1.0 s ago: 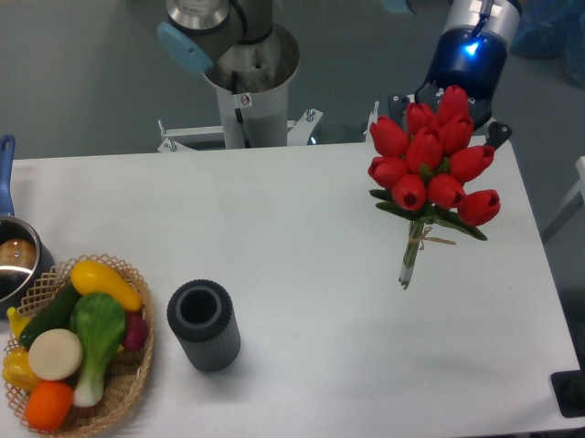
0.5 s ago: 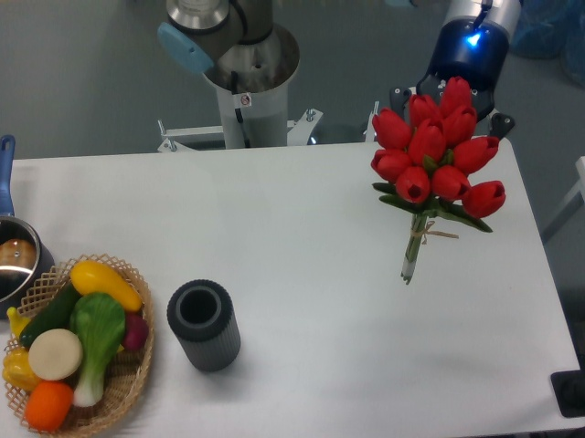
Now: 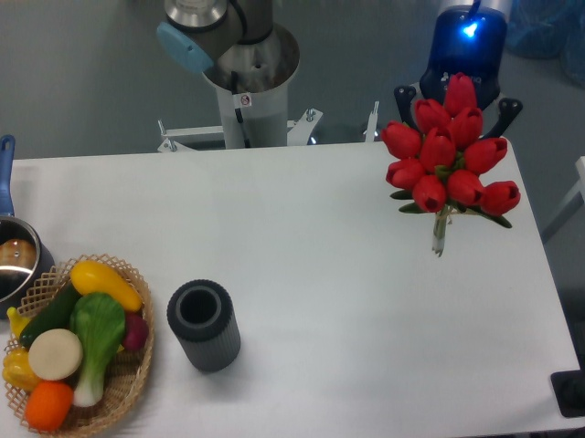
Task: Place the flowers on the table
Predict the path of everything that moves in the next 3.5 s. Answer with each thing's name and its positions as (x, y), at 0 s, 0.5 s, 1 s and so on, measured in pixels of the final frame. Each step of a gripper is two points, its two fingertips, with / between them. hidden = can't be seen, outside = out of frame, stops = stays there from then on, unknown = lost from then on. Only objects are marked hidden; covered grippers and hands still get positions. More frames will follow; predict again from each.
red tulip bouquet: (449, 158) (437, 184) (390, 242) (358, 276) (338, 289) (322, 301) (316, 306) (314, 309)
gripper: (456, 185)/(424, 180) (455, 189)/(426, 188) (411, 244)/(387, 240) (377, 263)/(356, 257) (353, 283)/(333, 275) (339, 287)/(321, 279) (333, 294)/(313, 283) (359, 304)/(313, 282)

